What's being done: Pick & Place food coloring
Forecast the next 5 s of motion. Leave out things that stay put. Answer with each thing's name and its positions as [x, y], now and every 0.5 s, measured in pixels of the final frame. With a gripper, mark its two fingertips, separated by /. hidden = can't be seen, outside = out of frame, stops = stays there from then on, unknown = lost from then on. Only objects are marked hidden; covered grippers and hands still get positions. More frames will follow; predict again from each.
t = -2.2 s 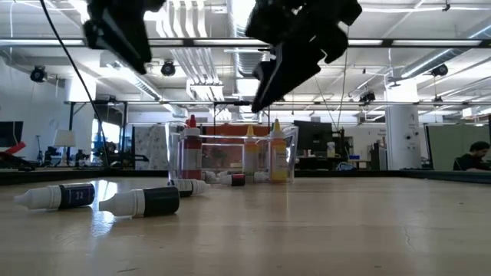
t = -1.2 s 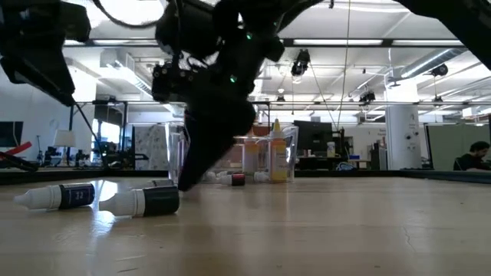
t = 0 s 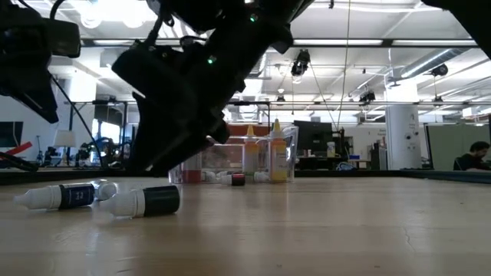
small black dropper bottle with white label: [103, 190] [105, 190] [108, 189] [109, 189] [155, 137] [199, 137] [213, 174] stops
small dropper bottle with blue label: [55, 196] [55, 196] [55, 196] [55, 196] [55, 196] [55, 196] [55, 196] [55, 196] [53, 196] [47, 196] [39, 198]
robot's left gripper: [54, 116]/[54, 110] [72, 131]/[64, 124] [104, 148]/[82, 146] [117, 186]/[95, 189] [159, 171]/[156, 171] [227, 91]/[227, 91] [226, 82]/[229, 79] [154, 103]/[143, 90] [104, 156]/[101, 145] [80, 204]/[87, 200] [85, 168]/[86, 160]
robot's right gripper: [132, 174]/[153, 175] [151, 168]/[165, 166] [250, 176]/[246, 169] [261, 160]/[261, 155] [255, 140]/[261, 138] [273, 95]/[283, 93] [277, 102]/[286, 99] [258, 108]/[252, 110] [258, 121]/[255, 122] [278, 146]/[273, 145] [293, 159]/[288, 157]

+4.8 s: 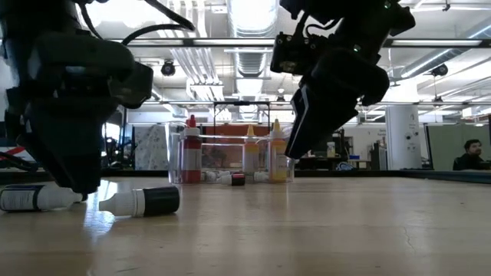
small dropper bottle with blue label: [41, 198] [38, 198] [57, 196] [156, 118] [221, 176] stops
small dropper bottle with dark green label: [140, 202] [140, 202] [140, 202] [140, 202] [140, 202] [140, 202] [140, 202] [140, 202] [140, 202] [171, 193] [202, 185]
robot's left gripper: [76, 202]/[86, 198] [59, 182]/[36, 182] [66, 211]/[50, 215] [157, 130]/[157, 130] [212, 58]/[218, 50] [174, 72]/[171, 58] [55, 148]/[44, 137] [13, 184]/outside outside outside outside
robot's right gripper: [291, 158]/[287, 156] [293, 159]/[288, 157] [292, 158]/[288, 157] [291, 137]/[294, 135] [290, 91]/[299, 93] [285, 94]/[284, 99] [203, 133]/[197, 140] [126, 178]/[126, 177] [122, 222]/[130, 213] [162, 77]/[167, 77] [211, 67]/[222, 72]

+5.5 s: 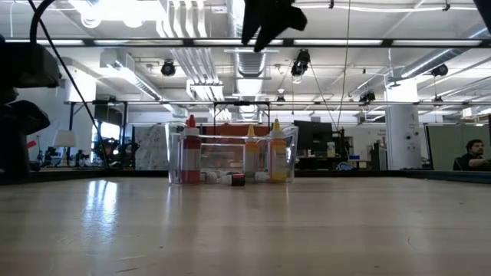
small dropper bottle with red label: [232, 179] [232, 179] [232, 179] [232, 179] [232, 179] [232, 179] [232, 179] [232, 179] [231, 179] [229, 165] [225, 128]
robot's left gripper: [12, 175]/outside [35, 170]/[13, 168] [32, 178]/[11, 178] [30, 181]/[10, 181] [29, 182]/[9, 182] [53, 175]/[53, 169] [83, 181]/[98, 171] [92, 183]/[111, 174] [102, 181]/[118, 173] [100, 182]/[114, 173] [100, 181]/[110, 174]
robot's right gripper: [243, 41]/[254, 48] [232, 152]/[252, 158] [235, 164]/[254, 168] [225, 159]/[242, 161] [224, 164]/[232, 159] [252, 178]/[257, 170] [256, 186]/[258, 177] [277, 191]/[279, 183] [235, 180]/[238, 172] [220, 190]/[227, 183] [220, 187]/[232, 188]

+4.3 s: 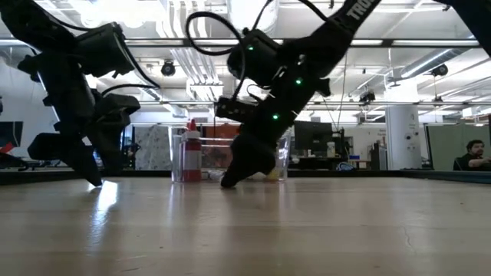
small dropper bottle with red label: [230, 179] [226, 142] [223, 106] [232, 118] [235, 168] stops
robot's left gripper: [102, 181]/[117, 173] [100, 182]/[112, 173] [96, 182]/[104, 174] [97, 181]/[103, 173] [96, 181]/[100, 173] [88, 107]/[80, 86] [72, 22]/outside [72, 20]/outside outside outside [105, 26]/[87, 3]
robot's right gripper: [224, 191]/[228, 182] [218, 187]/[232, 187] [216, 153]/[221, 154] [214, 48]/[233, 61] outside/[234, 14] outside outside outside outside [377, 1]/[364, 34] [388, 28]/[377, 52]

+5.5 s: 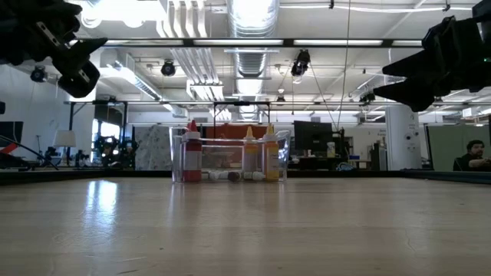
robot's left gripper: [105, 42]/[89, 18] [107, 63]/[92, 39] [116, 72]/[105, 51] [121, 76]/[112, 57] stops
robot's right gripper: [382, 72]/[374, 92] [382, 75]/[373, 94] [385, 58]/[376, 80] [385, 58]/[376, 80] [385, 61]/[375, 83] stops

